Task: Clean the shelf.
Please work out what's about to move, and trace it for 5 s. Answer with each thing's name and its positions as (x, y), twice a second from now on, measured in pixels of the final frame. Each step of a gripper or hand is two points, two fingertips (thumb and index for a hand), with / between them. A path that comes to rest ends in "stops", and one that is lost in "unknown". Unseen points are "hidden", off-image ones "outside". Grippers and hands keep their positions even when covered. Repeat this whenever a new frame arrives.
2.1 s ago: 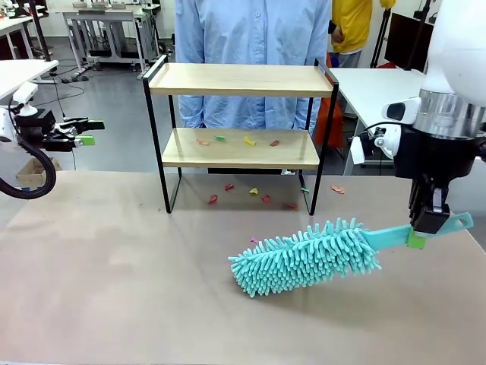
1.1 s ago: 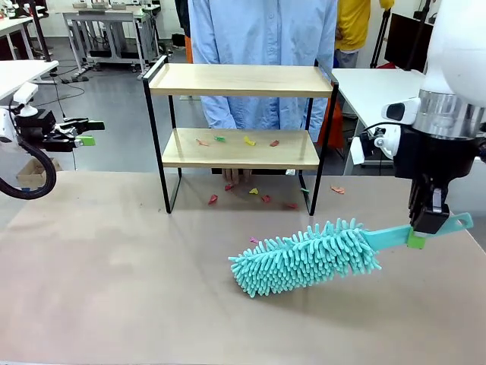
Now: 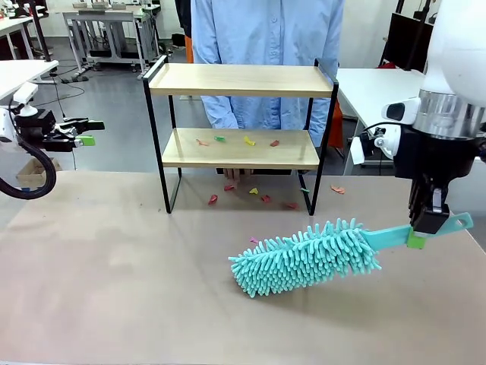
turquoise microfiber duster: (334, 252) (334, 252) (328, 248) (297, 230) (272, 223) (247, 217) (224, 207) (204, 195) (197, 197) (198, 204) (218, 207)
robot's right gripper: (411, 242)/(411, 246) (411, 242)/(411, 246) (411, 242)/(411, 246) (363, 228)/(362, 232) (288, 224)/(284, 227) (287, 225)/(283, 227) (235, 231)/(229, 232) (203, 217)/(197, 217) (185, 216)/(180, 217) (186, 228)/(181, 228) (208, 230)/(203, 230)

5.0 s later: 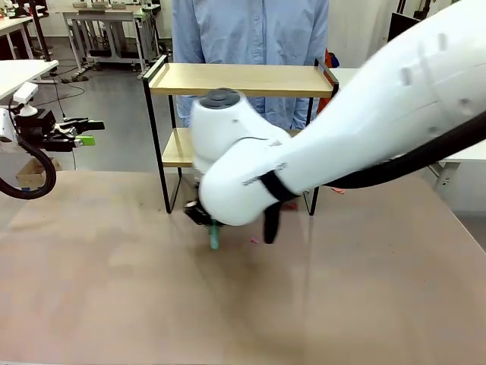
turquoise microfiber duster: (218, 207) (279, 210) (312, 209) (301, 210) (301, 218) (343, 240) (384, 242) stops
pink paper scrap: (254, 240) (254, 240) (254, 240) (254, 240) (263, 247) (283, 262) hidden hidden hidden hidden hidden
red paper scrap: (291, 205) hidden hidden hidden hidden hidden (324, 215) stops
mint green paper scrap: (305, 190) hidden hidden hidden hidden (319, 194) stops
human hand: outside outside outside outside outside outside outside outside outside (235, 127)/(226, 131) (257, 127)/(246, 131)
robot's right gripper: (208, 230)/(203, 230) (289, 245)/(284, 244) (320, 241)/(314, 240) (315, 239)/(310, 238) (321, 244)/(317, 246) (408, 254)/(406, 258) (484, 247)/(484, 253) stops

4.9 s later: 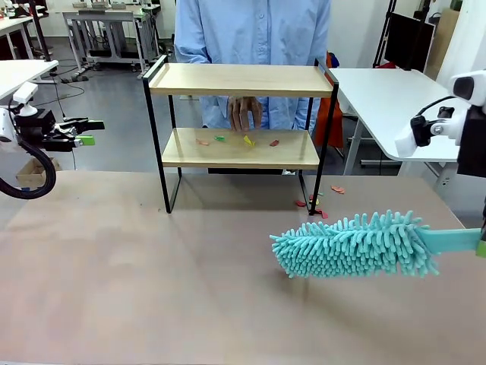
turquoise microfiber duster: (384, 243) (384, 243) (384, 243) (384, 243) (384, 243) (384, 243) (384, 244) (363, 230) (279, 185) (228, 172) (200, 154)
human hand: (257, 127)/(246, 131) (257, 126)/(245, 130) (256, 125)/(245, 129) (254, 127)/(244, 131) (252, 134)/(241, 137) (251, 138)/(240, 140) (252, 137)/(242, 140) (253, 140)/(242, 142) (253, 132)/(241, 136) (253, 132)/(241, 136) outside
robot's right gripper: (484, 250)/(484, 255) (484, 250)/(484, 255) (484, 250)/(484, 255) (484, 250)/(484, 255) (484, 250)/(484, 255) (484, 250)/(484, 255) (484, 250)/(484, 255) (465, 243)/(464, 248) (329, 203)/(323, 205) (265, 194)/(258, 195) (242, 185)/(235, 185)

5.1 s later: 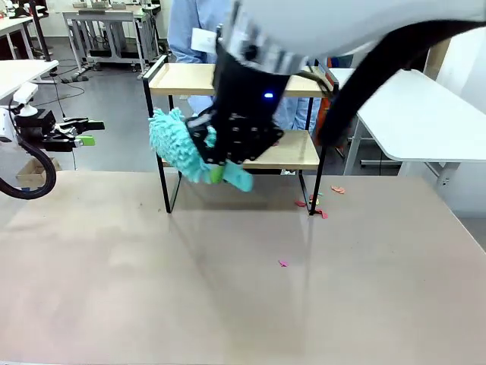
turquoise microfiber duster: (194, 151) (188, 144) (181, 137) (209, 141) (236, 146) (264, 151) (297, 152) (308, 146) (281, 156) (295, 215) (348, 249)
green paper scrap: hidden hidden (219, 138) hidden hidden hidden hidden (311, 193) stops
yellow paper scrap: hidden hidden (257, 144) hidden hidden hidden hidden (330, 202) stops
red paper scrap: (274, 143) (274, 143) (274, 143) hidden hidden hidden hidden hidden (313, 182) stops
robot's right gripper: (227, 179)/(219, 179) (189, 170)/(182, 169) (179, 165)/(173, 164) (171, 175)/(165, 174) (177, 175)/(171, 175) (269, 189)/(263, 188) (329, 192)/(323, 191) (319, 188)/(313, 188) (310, 168)/(306, 168) (369, 221)/(368, 224) (449, 240)/(450, 245)

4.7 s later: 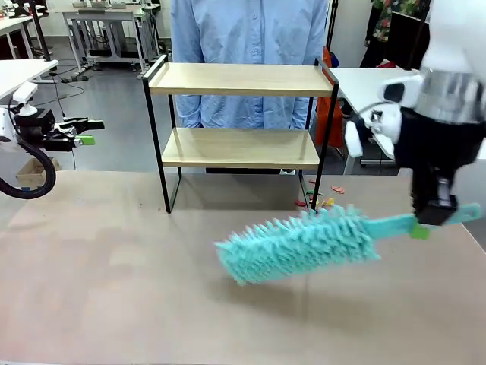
turquoise microfiber duster: (330, 241) (361, 255) (357, 253) (326, 228) (295, 203) (281, 195) (277, 198) stops
robot's left gripper: (95, 141)/(105, 126) (95, 141)/(105, 126) (95, 141)/(105, 126) (95, 139)/(105, 123) (105, 160)/(115, 138) (128, 202)/(133, 175) (130, 203)/(135, 176) (161, 225)/(172, 197) (184, 226)/(194, 197) (220, 227)/(228, 203) (228, 217)/(231, 203)
robot's right gripper: (407, 230)/(408, 235) (446, 240)/(448, 245) (441, 238)/(443, 243) (427, 226)/(429, 231) (375, 194)/(376, 198) (351, 200)/(352, 205) (352, 202)/(353, 207) (353, 203)/(354, 207) stops

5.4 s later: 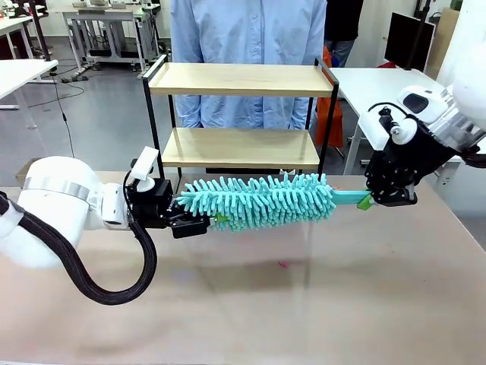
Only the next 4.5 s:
turquoise microfiber duster: (279, 202) (277, 203) (279, 205) (279, 206) (283, 154) (186, 67) (56, 1) (19, 31) (40, 92) (46, 114)
robot's left gripper: (230, 216)/(232, 209) (229, 215)/(230, 209) (229, 216)/(231, 210) (229, 216)/(231, 211) (230, 201)/(231, 195) (186, 58)/(185, 52) outside outside (21, 115)/(15, 115) (40, 133)/(35, 133)
robot's right gripper: (356, 203)/(357, 207) (354, 190)/(364, 217) (394, 134)/(401, 161) (472, 103)/(473, 120) (464, 105)/(466, 123) stops

